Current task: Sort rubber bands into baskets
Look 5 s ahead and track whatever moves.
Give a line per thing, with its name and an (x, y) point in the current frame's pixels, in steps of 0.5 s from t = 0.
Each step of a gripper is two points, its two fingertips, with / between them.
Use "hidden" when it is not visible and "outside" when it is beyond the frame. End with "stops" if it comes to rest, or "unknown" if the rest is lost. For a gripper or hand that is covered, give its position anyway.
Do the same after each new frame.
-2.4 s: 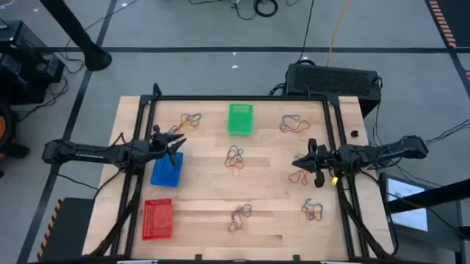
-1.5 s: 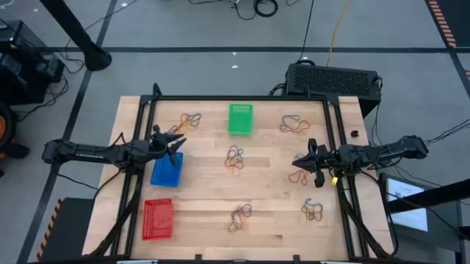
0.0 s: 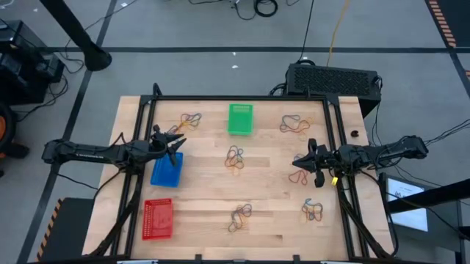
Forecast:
robot's left gripper: (184, 135)/(187, 140) (186, 139)/(188, 142) (190, 146)/(190, 150) (203, 162)/(203, 168) (215, 160)/(214, 166) (214, 163)/(213, 168) (208, 167)/(207, 173) (208, 167)/(207, 173) (207, 168)/(205, 173) (207, 166)/(205, 171) (206, 155)/(204, 160)
robot's right gripper: (292, 164)/(292, 164) (294, 159)/(294, 159) (294, 156)/(294, 156) (284, 174)/(284, 174) (273, 193)/(273, 193) (269, 196)/(269, 196) (299, 205)/(298, 203) (310, 206)/(306, 197) (310, 204)/(306, 198) (295, 196)/(295, 196) (262, 158)/(262, 158)

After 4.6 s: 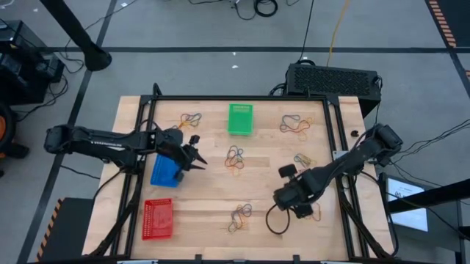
robot's left gripper: (208, 162)/(206, 168) (204, 154)/(203, 159) (198, 144)/(198, 150) (198, 144)/(198, 150) (198, 145)/(198, 150) (200, 148)/(199, 153) (203, 164)/(201, 170) (208, 168)/(206, 174) (211, 171)/(209, 176) (212, 182)/(211, 187) (218, 169)/(218, 174)
robot's right gripper: (288, 191)/(288, 191) (257, 149)/(257, 149) (249, 107)/(249, 107) (242, 112)/(242, 112) (243, 116)/(244, 114) (249, 138)/(250, 133) (249, 191)/(248, 185) (246, 203)/(244, 197) (246, 205)/(245, 200) (246, 209)/(245, 204) (244, 194)/(244, 194)

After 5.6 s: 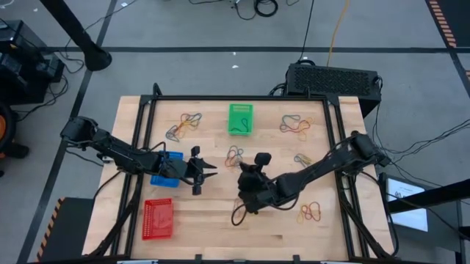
dark green rubber band: (303, 161) hidden (303, 161) (303, 161) (303, 161) (303, 161) (303, 161) (303, 161) (303, 161) (299, 159) (285, 151)
robot's left gripper: (217, 168)/(217, 174) (213, 169)/(214, 174) (201, 149)/(202, 154) (185, 138)/(186, 144) (182, 137)/(183, 143) (182, 138)/(183, 143) (182, 140)/(183, 145) (184, 142)/(185, 147) (187, 143)/(188, 149) stops
robot's right gripper: (241, 162)/(241, 162) (240, 136)/(240, 136) (242, 109)/(242, 109) (242, 110)/(242, 110) (243, 112)/(243, 112) (245, 114)/(247, 110) (275, 124)/(278, 119) (297, 149)/(300, 145) (296, 161)/(298, 157) (291, 156)/(291, 156) (280, 150)/(280, 150)

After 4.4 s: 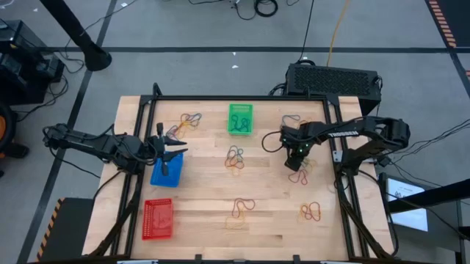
dark green rubber band: (303, 161) (285, 151) hidden hidden hidden hidden (269, 187) stops
yellow rubber band: (307, 163) hidden (293, 171) hidden (294, 177) hidden (272, 186) (272, 186) hidden hidden hidden
robot's right gripper: (295, 158)/(295, 158) (281, 150)/(281, 150) (286, 159)/(286, 159) (307, 167)/(307, 167) (310, 173)/(310, 173) (309, 172)/(309, 172) (284, 177)/(286, 175) (275, 179)/(278, 172) (269, 196)/(269, 188) (273, 196)/(273, 189) (274, 190)/(274, 190)

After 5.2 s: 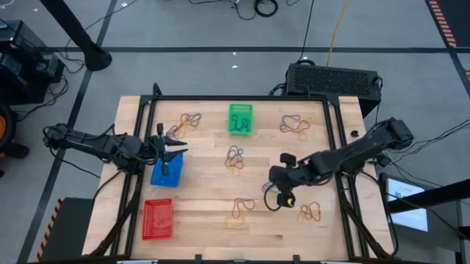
dark green rubber band: (269, 187) (269, 187) hidden hidden (273, 182) (281, 159) (289, 155) (279, 159) (268, 164) (271, 168) (270, 169)
yellow rubber band: hidden hidden hidden hidden (268, 191) (278, 159) (289, 157) (278, 162) (267, 166) (269, 170) (269, 171)
robot's left gripper: (188, 144)/(188, 149) (188, 144)/(188, 150) (188, 144)/(189, 150) (189, 145)/(190, 150) (189, 145)/(190, 150) (189, 145)/(190, 150) (204, 157)/(203, 163) (225, 166)/(224, 172) (250, 174)/(249, 180) (261, 172)/(261, 178) (264, 172)/(264, 182)
robot's right gripper: (274, 184)/(274, 184) (269, 189)/(270, 187) (271, 194)/(272, 187) (273, 190)/(273, 189) (276, 178)/(276, 178) (288, 151)/(288, 151) (288, 147)/(288, 147) (285, 153)/(285, 153) (273, 163)/(273, 163) stops

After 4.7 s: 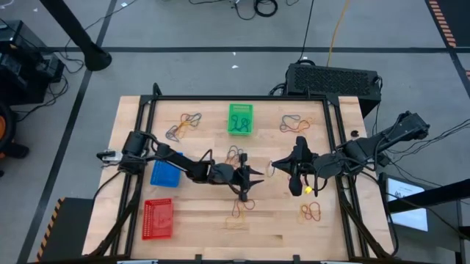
dark green rubber band: (270, 169) (270, 169) (268, 172) (271, 172) (279, 171) (283, 161) (280, 149) (277, 149) (275, 153) (278, 139) (261, 128)
yellow rubber band: (269, 171) (269, 171) (266, 174) (271, 174) (280, 174) (284, 168) (283, 161) (282, 162) (284, 171) (287, 182) (288, 184)
robot's left gripper: (264, 175)/(264, 181) (263, 174)/(263, 180) (259, 179)/(259, 179) (243, 185)/(243, 186) (231, 155)/(231, 155) (250, 167)/(250, 167) (279, 171)/(279, 171) (289, 176)/(289, 179) (259, 173)/(257, 180) (217, 164)/(215, 171) (199, 153)/(199, 161)
robot's right gripper: (272, 164)/(272, 164) (272, 165)/(272, 165) (273, 165)/(273, 165) (286, 164)/(286, 164) (288, 165)/(288, 165) (281, 156)/(281, 156) (279, 146)/(279, 146) (280, 146)/(280, 146) (280, 149)/(280, 149) (279, 136)/(279, 136) (259, 125)/(259, 125)

